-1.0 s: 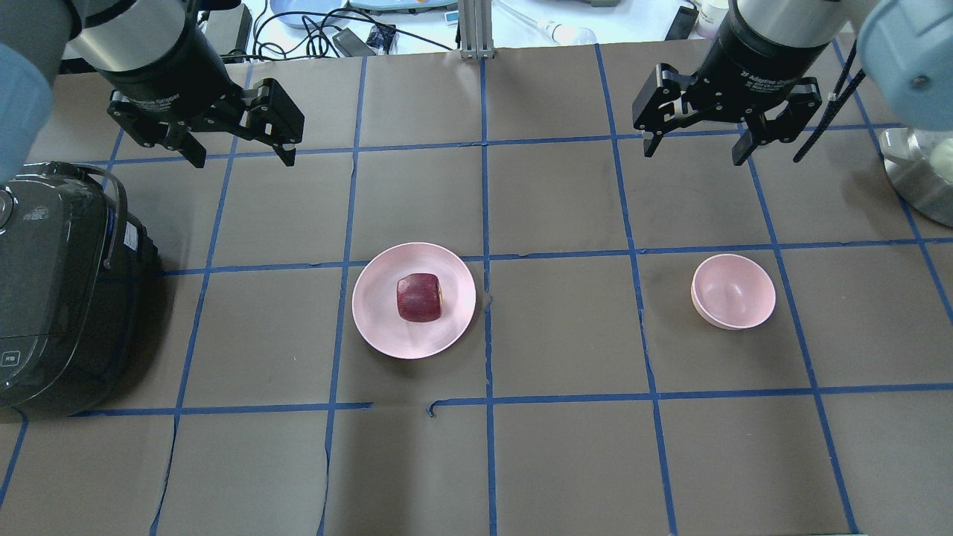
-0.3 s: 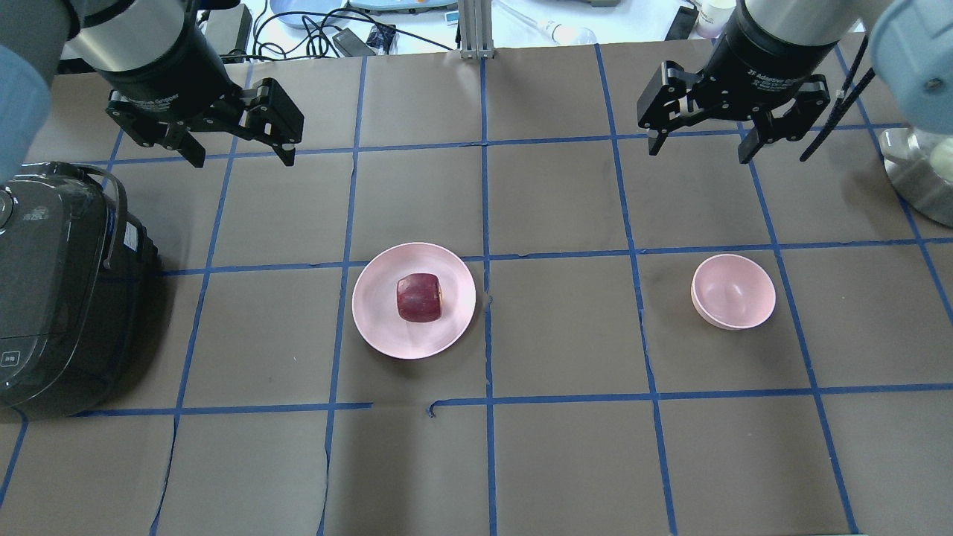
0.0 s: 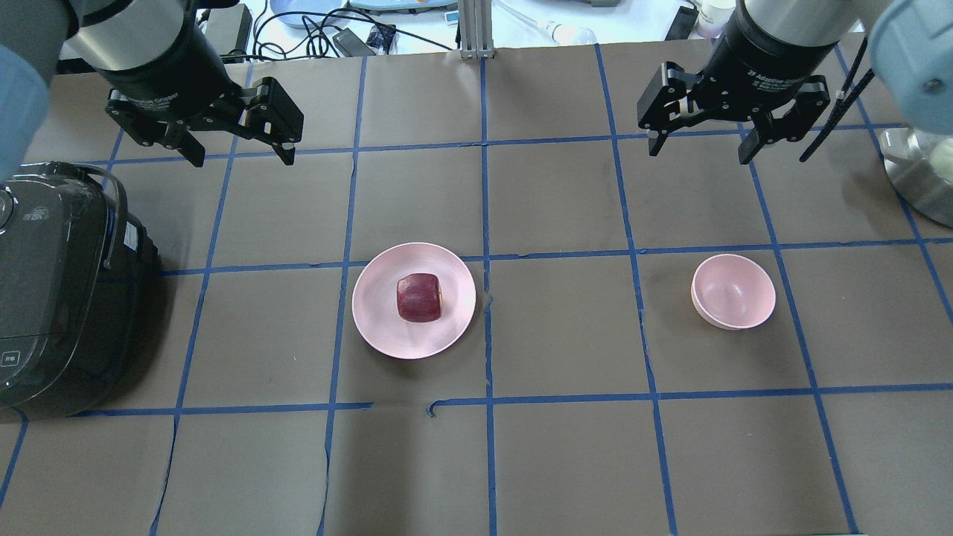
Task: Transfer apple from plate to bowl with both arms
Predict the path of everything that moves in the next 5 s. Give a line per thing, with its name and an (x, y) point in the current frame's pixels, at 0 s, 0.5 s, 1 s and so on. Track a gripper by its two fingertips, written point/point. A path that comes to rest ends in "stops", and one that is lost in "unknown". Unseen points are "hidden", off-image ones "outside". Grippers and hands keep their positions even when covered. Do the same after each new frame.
small pink bowl: (733, 292) (733, 292) (733, 292) (733, 292) (733, 292) (733, 292) (733, 292) (733, 292) (731, 292) (727, 291) (705, 282)
robot's left gripper: (206, 161)/(289, 158) (205, 158)/(288, 156) (204, 157)/(288, 153) (206, 157)/(289, 154) (205, 155)/(288, 153) (218, 164)/(298, 162) (273, 215)/(344, 206) (353, 269)/(414, 258) (378, 290)/(434, 281) (392, 296)/(445, 287) (399, 291)/(440, 285)
robot's right gripper: (656, 151)/(738, 160) (657, 155)/(740, 163) (657, 155)/(740, 164) (664, 155)/(748, 162) (664, 147)/(747, 154) (667, 144)/(750, 151) (753, 147)/(831, 156) (772, 203)/(835, 208) (738, 272)/(795, 277) (725, 299)/(776, 303) (744, 295)/(752, 296)

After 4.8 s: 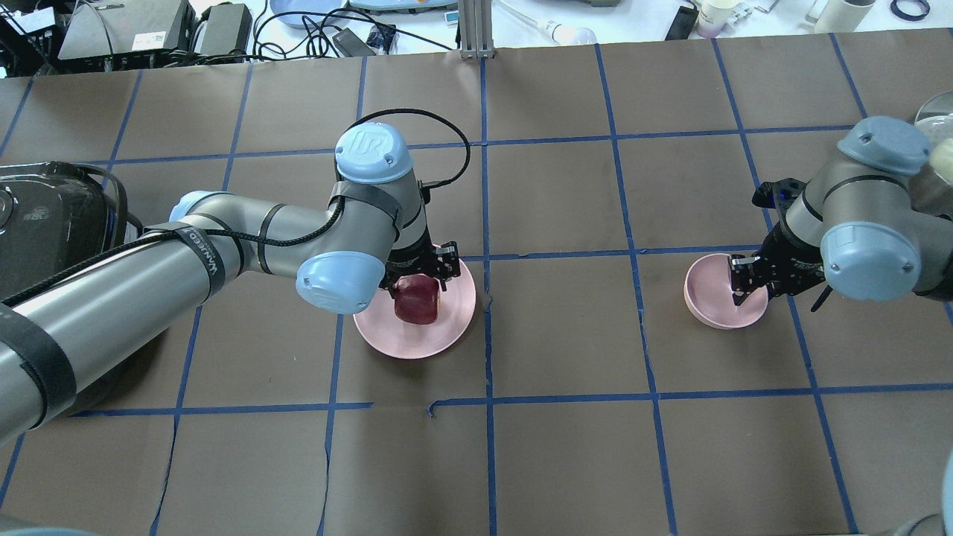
red apple: (417, 299) (422, 266) (427, 233) (459, 236) (500, 252) (541, 267) (562, 283) (568, 295) stops
small pink bowl: (725, 290) (676, 270) (627, 249) (604, 256) (589, 273) (574, 289) (569, 295) stops
robot's left gripper: (394, 294)/(444, 286) (400, 273)/(440, 268) (402, 230)/(444, 219) (438, 232)/(476, 208) (479, 246)/(510, 214) (519, 273)/(548, 240) (547, 300)/(574, 269) (546, 309)/(582, 268) (528, 266)/(567, 223) (478, 216)/(530, 170) (405, 210)/(476, 174)
robot's right gripper: (734, 301)/(760, 303) (746, 271)/(749, 271) (676, 251)/(679, 251) (603, 282)/(606, 283) (596, 297)/(606, 298) (612, 254)/(666, 262) (670, 227)/(735, 234) (692, 207)/(763, 212) (704, 172)/(780, 178) (707, 182)/(788, 187) (687, 192)/(769, 195)

